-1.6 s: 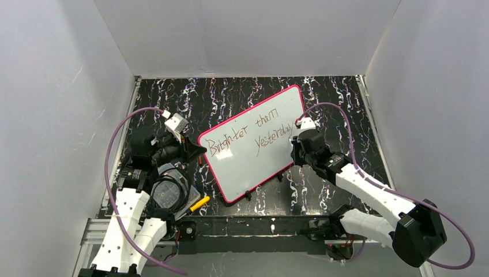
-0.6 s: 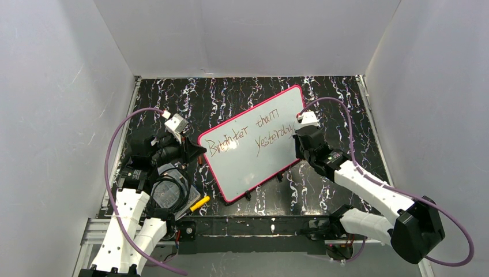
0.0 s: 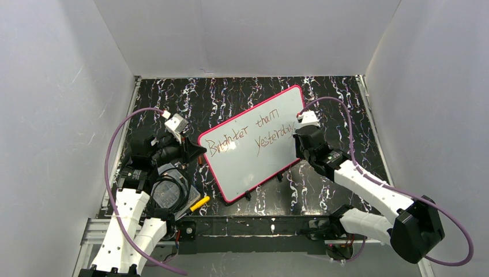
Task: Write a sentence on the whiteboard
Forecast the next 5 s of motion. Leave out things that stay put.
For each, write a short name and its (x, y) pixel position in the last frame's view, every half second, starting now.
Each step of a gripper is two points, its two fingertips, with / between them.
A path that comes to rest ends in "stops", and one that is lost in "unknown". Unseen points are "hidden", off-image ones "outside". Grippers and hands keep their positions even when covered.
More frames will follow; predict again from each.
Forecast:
white marker: (296, 141) (299, 139) (301, 137) (298, 137) (295, 136) (305, 132) stops
robot's left gripper: (205, 147)/(206, 148) (203, 150)/(205, 151) (195, 148)/(206, 155) (174, 142)/(196, 151) (156, 133)/(181, 128) (174, 148)/(190, 142) (188, 158)/(196, 154) (195, 163)/(202, 161) stops
robot's right gripper: (298, 144)/(300, 144) (302, 139)/(304, 138) (298, 139)/(300, 139) (291, 141)/(292, 140) (292, 139)/(293, 138) (301, 133)/(303, 132) stops

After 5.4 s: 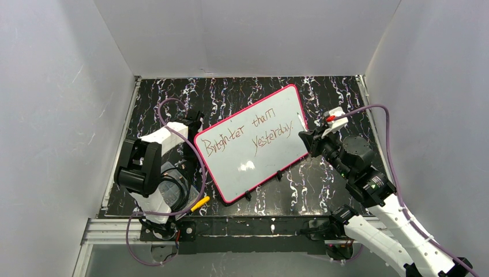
white marker: (305, 129) (305, 129) (304, 129) (301, 131) (294, 139) (285, 161) (281, 179) (280, 185) (281, 187) stops
red-brown marker cap: hidden hidden hidden hidden (208, 123) (240, 175) (250, 182) (254, 186) stops
robot's left gripper: (194, 161)/(199, 161) (195, 160)/(200, 160) (194, 160)/(196, 160) (170, 122)/(171, 122) (216, 126)/(217, 127) (239, 178)/(240, 179) (249, 184)/(249, 186) (251, 186)/(251, 188) (252, 190)/(252, 192) stops
robot's right gripper: (301, 131)/(302, 131) (301, 131)/(302, 131) (301, 132)/(302, 131) (300, 133)/(302, 132) (288, 141)/(289, 140) (282, 168)/(282, 167) (280, 189)/(280, 188) (278, 193)/(279, 193) (278, 195)/(279, 195) stops

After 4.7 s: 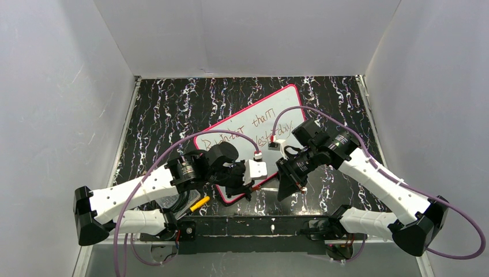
white marker: (282, 190) (281, 190) (280, 192) (279, 195) (279, 196) (284, 178) (293, 159) (316, 137) (327, 132) (332, 132) (335, 132)
red-brown marker cap: (256, 188) (256, 189) (255, 190) (254, 195) (255, 195) (256, 178) (263, 162) (274, 176) hidden hidden (271, 204)
robot's left gripper: (252, 190)/(252, 191) (252, 190)/(252, 192) (251, 192)/(252, 194) (251, 195)/(251, 197) (251, 196)/(251, 197) (245, 187)/(245, 188) (261, 162)/(262, 163) (271, 186)/(272, 186) (269, 203)/(271, 203) (267, 203)/(272, 206) (270, 199)/(277, 202)
robot's right gripper: (278, 198)/(278, 198) (277, 198)/(278, 198) (276, 201)/(277, 200) (276, 204)/(276, 203) (277, 205)/(277, 205) (281, 195)/(281, 194) (287, 162)/(288, 161) (312, 137)/(313, 137) (321, 133)/(323, 133) (325, 133)/(327, 133) (329, 132)/(330, 132)

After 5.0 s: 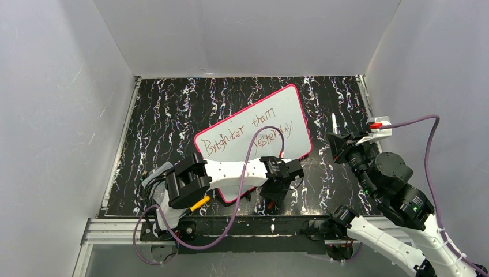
white marker: (335, 132) (335, 132) (335, 132) (319, 138) (294, 145) (287, 143) (286, 138) (286, 137) (284, 135) (281, 134) (280, 133)
red-brown marker cap: (271, 204) (270, 205) (270, 200) (273, 145) (270, 120) stops
robot's left gripper: (270, 199)/(277, 202) (269, 201)/(274, 203) (269, 198)/(271, 199) (279, 133)/(281, 133) (265, 110)/(266, 110) (269, 110)/(271, 109) (270, 112)/(272, 111) stops
robot's right gripper: (329, 132)/(330, 132) (329, 132)/(331, 132) (329, 132)/(331, 132) (314, 138)/(316, 138) (285, 149)/(286, 148) (283, 142)/(284, 141) (281, 140)/(283, 140) (281, 140)/(282, 139) (279, 137)/(280, 136) (277, 135)/(278, 135) (275, 133)/(276, 133)

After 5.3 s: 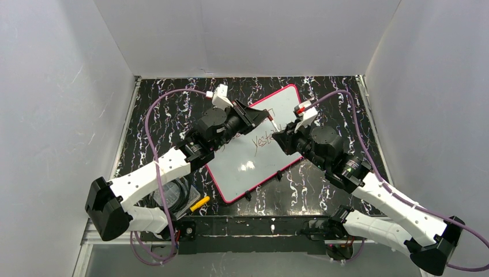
white marker: (279, 132) (280, 120) (284, 120) (278, 127) (275, 131) (275, 132) stops
red-brown marker cap: (270, 118) (272, 102) (275, 102) (267, 110) (264, 116) (265, 119) (266, 119) (266, 118) (268, 118) stops
robot's left gripper: (268, 115)/(269, 114) (278, 133)/(278, 133) (266, 126)/(275, 123) (264, 114)/(275, 114) (265, 113)/(272, 112) (268, 113)/(269, 113) (269, 115)/(271, 114) (270, 114)/(272, 114) (271, 114)/(273, 114) stops
robot's right gripper: (274, 132)/(276, 132) (275, 121)/(277, 120) (278, 122)/(280, 121) (273, 131)/(274, 130) stops

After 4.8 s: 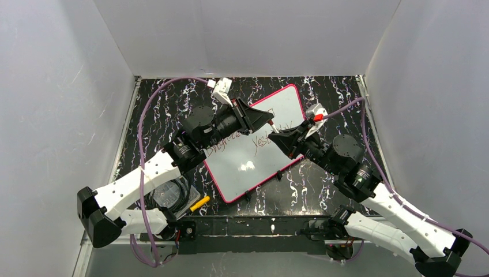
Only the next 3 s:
white marker: (278, 133) (280, 129) (305, 106) hidden hidden hidden (325, 155)
red-brown marker cap: (269, 120) (274, 117) (303, 93) hidden hidden hidden (329, 143)
robot's left gripper: (273, 117)/(275, 117) (277, 113)/(279, 113) (242, 88)/(260, 93) (171, 109)/(193, 104) (156, 137)/(179, 131) (145, 135)/(170, 128) (142, 134)/(168, 128)
robot's right gripper: (270, 132)/(271, 131) (273, 128)/(274, 127) (299, 102)/(301, 101) (340, 121)/(341, 122) (326, 147)/(331, 148) (325, 134)/(344, 139) (330, 121)/(352, 123)

